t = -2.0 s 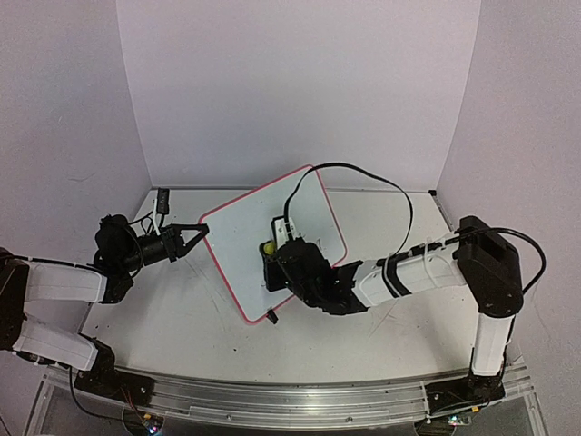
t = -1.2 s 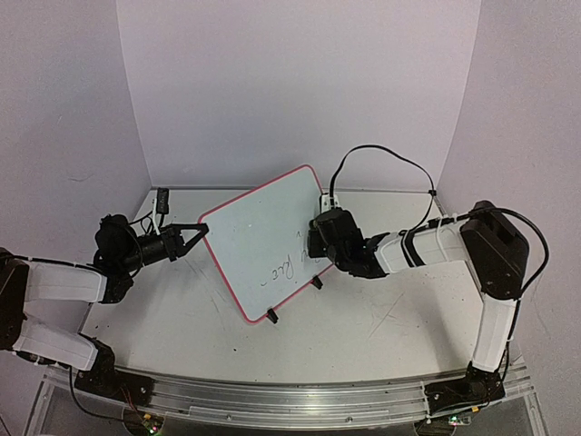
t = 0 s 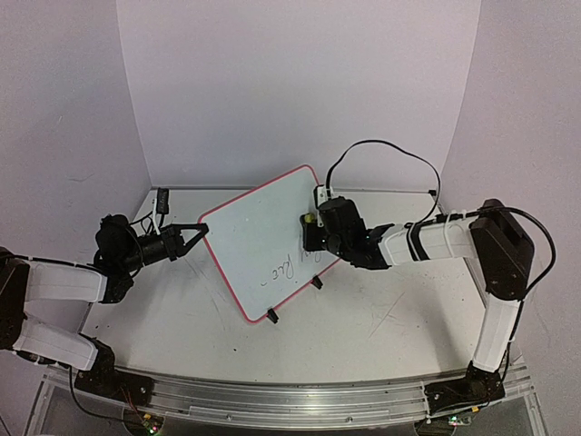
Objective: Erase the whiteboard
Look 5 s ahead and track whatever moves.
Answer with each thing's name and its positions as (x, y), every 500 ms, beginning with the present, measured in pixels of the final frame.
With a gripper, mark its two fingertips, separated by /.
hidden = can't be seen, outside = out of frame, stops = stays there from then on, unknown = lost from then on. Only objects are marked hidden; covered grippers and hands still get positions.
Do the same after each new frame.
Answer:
yellow and black eraser: (310, 225) (303, 230) (296, 236) hidden (295, 254) (270, 295) (322, 314) (329, 316) stops
right gripper: (304, 227)/(316, 224) (299, 232)/(310, 229) (295, 239)/(307, 235) (315, 240)/(327, 236) (289, 258)/(301, 253) (261, 294)/(272, 288) (283, 268)/(294, 261) (316, 305)/(328, 311) (324, 317)/(332, 314) stops

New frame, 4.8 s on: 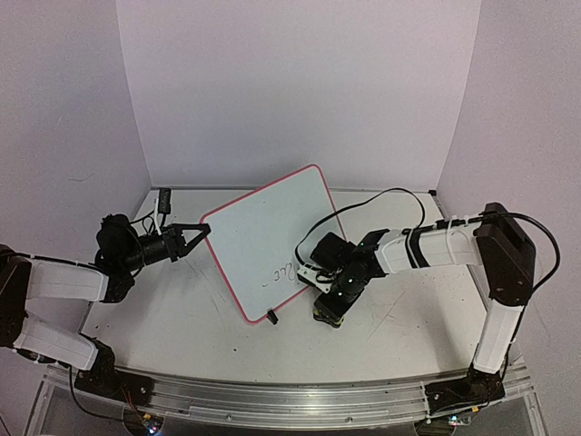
yellow and black eraser: (328, 316) (328, 313) (313, 285) (304, 257) (280, 265) (260, 281) (297, 259) (288, 270) (296, 267) (321, 251) (340, 243)
right gripper: (325, 318)/(332, 310) (324, 317)/(331, 309) (310, 288)/(319, 281) (300, 260)/(310, 255) (276, 269)/(287, 264) (256, 285)/(267, 280) (293, 261)/(305, 258) (283, 273)/(295, 268) (292, 269)/(304, 265) (317, 251)/(328, 249) (334, 243)/(346, 242)

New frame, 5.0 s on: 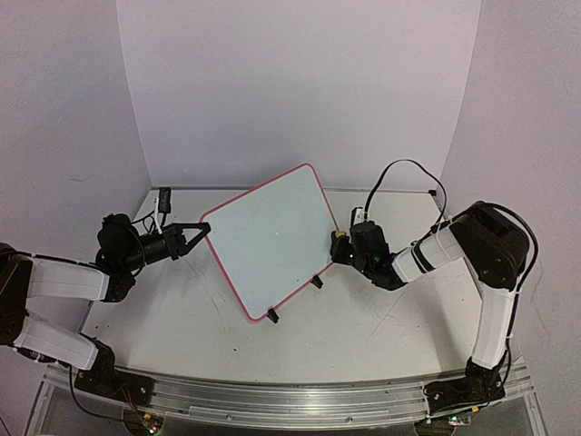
yellow and black eraser: (340, 243) (328, 246) (322, 249) (329, 249) (317, 241) (327, 226) hidden hidden (379, 302) stops
left gripper: (209, 225)/(210, 230) (209, 225)/(210, 230) (209, 225)/(210, 230) (209, 225)/(210, 230) (209, 225)/(210, 230) (211, 229)/(212, 233) (208, 230)/(209, 234) (189, 228)/(191, 232) (170, 226)/(171, 230) (168, 230)/(170, 233) (166, 239)/(168, 242)
right gripper: (334, 243)/(346, 242) (323, 246)/(335, 244) (318, 250)/(329, 247) (324, 249)/(336, 247) (312, 243)/(324, 239) (321, 227)/(334, 224) (364, 254)/(376, 252) (369, 278)/(382, 277) (370, 300)/(385, 299) (363, 275)/(385, 280) (390, 256)/(402, 264)

